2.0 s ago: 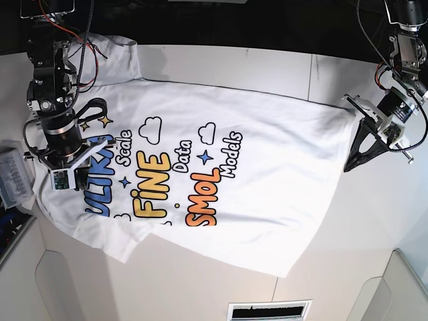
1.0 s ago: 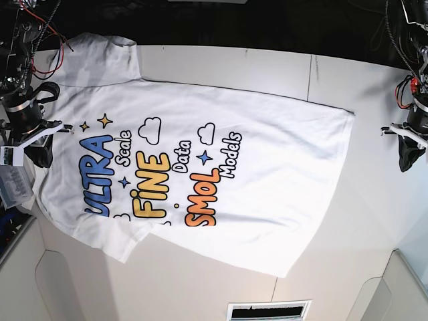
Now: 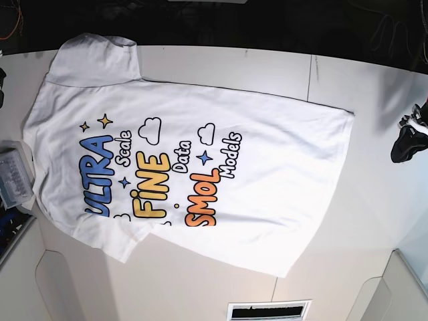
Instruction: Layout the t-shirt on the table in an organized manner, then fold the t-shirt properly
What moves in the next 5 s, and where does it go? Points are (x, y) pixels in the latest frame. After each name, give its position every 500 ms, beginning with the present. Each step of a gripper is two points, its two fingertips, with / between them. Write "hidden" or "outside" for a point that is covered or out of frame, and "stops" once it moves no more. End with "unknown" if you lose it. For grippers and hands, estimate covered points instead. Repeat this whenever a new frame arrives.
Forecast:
white printed t-shirt: (183, 162) (183, 162) (183, 162) (183, 162) (183, 162) (183, 162) (183, 162) (185, 162) (189, 156) (196, 146) (197, 149)
robot's left gripper: (397, 165)/(393, 164) (405, 192)/(395, 188) outside/(421, 196) (412, 134)/(404, 138) (361, 125)/(353, 127) (359, 129)/(350, 131) (352, 126)/(344, 128) (346, 128)/(345, 128) (359, 129)/(358, 129) (359, 107)/(358, 107) (380, 99)/(379, 99)
robot's right gripper: outside (22, 87)/(20, 78) (50, 92)/(47, 85) (51, 87)/(51, 87) (51, 88)/(51, 87) (51, 92)/(51, 91) (51, 92)/(51, 92) (54, 89)/(54, 89) (46, 108)/(46, 108) (49, 93)/(49, 93) (34, 95)/(34, 95)

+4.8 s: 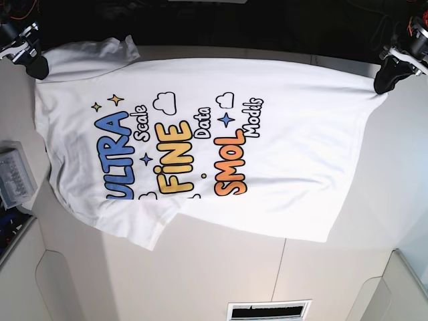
white printed t-shirt: (199, 138) (194, 165) (199, 170) (203, 175) (203, 176) (203, 177) (203, 177) (203, 173) (202, 148) (201, 131) (200, 129)
robot's left gripper: (380, 96)/(379, 96) (369, 143)/(368, 143) (358, 170)/(357, 170) (367, 167)/(366, 167) (366, 170)/(356, 171) (376, 202)/(373, 201) (333, 174)/(332, 174) (330, 150)/(329, 150) (330, 122)/(329, 122) (328, 109)/(328, 109) (330, 142)/(330, 142)
robot's right gripper: (37, 87)/(37, 87) (27, 142)/(27, 142) (57, 189)/(57, 189) (70, 194)/(70, 194) (75, 194)/(60, 188) (58, 222)/(58, 222) (100, 177)/(100, 177) (94, 153)/(94, 153) (92, 128)/(92, 128) (93, 102)/(93, 102) (61, 151)/(61, 151)

